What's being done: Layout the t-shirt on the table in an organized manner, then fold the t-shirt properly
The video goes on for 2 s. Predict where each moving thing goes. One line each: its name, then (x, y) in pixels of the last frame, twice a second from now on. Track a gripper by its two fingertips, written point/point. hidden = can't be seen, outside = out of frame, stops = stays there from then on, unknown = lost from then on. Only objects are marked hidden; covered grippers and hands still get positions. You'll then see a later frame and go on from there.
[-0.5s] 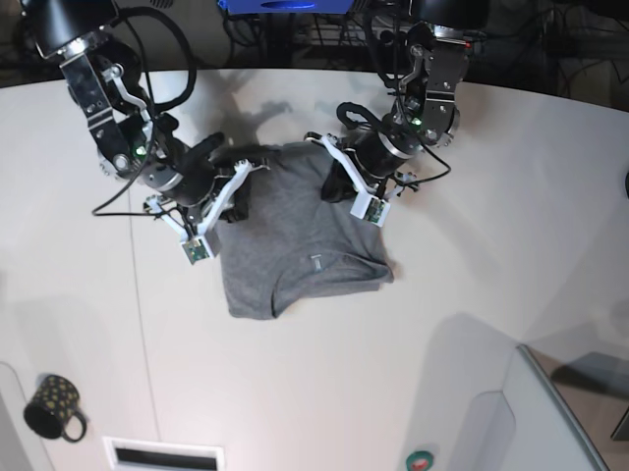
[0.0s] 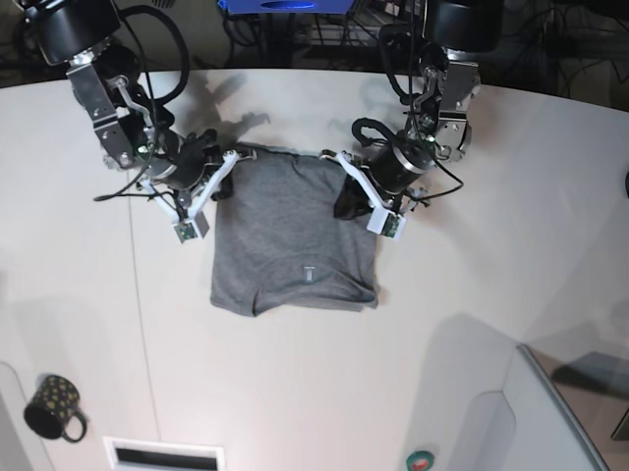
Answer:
robot's left gripper: (345, 214)/(345, 214) (376, 241)/(376, 241) (436, 191)/(436, 191) (469, 64)/(469, 64) outside
robot's right gripper: (225, 199)/(223, 200) (232, 227)/(230, 227) (218, 221)/(216, 221) (162, 87)/(160, 88) outside

